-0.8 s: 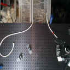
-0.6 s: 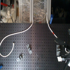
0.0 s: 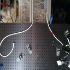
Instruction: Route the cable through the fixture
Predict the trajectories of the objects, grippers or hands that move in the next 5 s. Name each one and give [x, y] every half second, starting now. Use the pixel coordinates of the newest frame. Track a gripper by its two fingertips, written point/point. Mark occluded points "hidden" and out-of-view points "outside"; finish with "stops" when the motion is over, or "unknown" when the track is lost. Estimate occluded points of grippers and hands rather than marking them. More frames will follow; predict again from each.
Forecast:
white cable with red band: [31, 35] [31, 36] [31, 36] [30, 36] [29, 36] [29, 36] [28, 36] [28, 36] [28, 36] [28, 36] [28, 36]
robot's right gripper: [66, 29]/[66, 28] [65, 29]/[65, 29] [62, 31]/[62, 31] [58, 33]/[58, 32] [55, 34]/[55, 33] [52, 35]/[52, 34] [52, 34]/[52, 33] [52, 34]/[52, 33] [52, 35]/[52, 35] [50, 34]/[50, 34] [50, 34]/[50, 34]

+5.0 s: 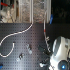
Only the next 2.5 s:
robot's right gripper: [50, 34]/[50, 34] [50, 34]/[50, 33] [52, 34]/[51, 33] [51, 34]/[51, 33] [51, 35]/[51, 34] [51, 35]/[51, 34]

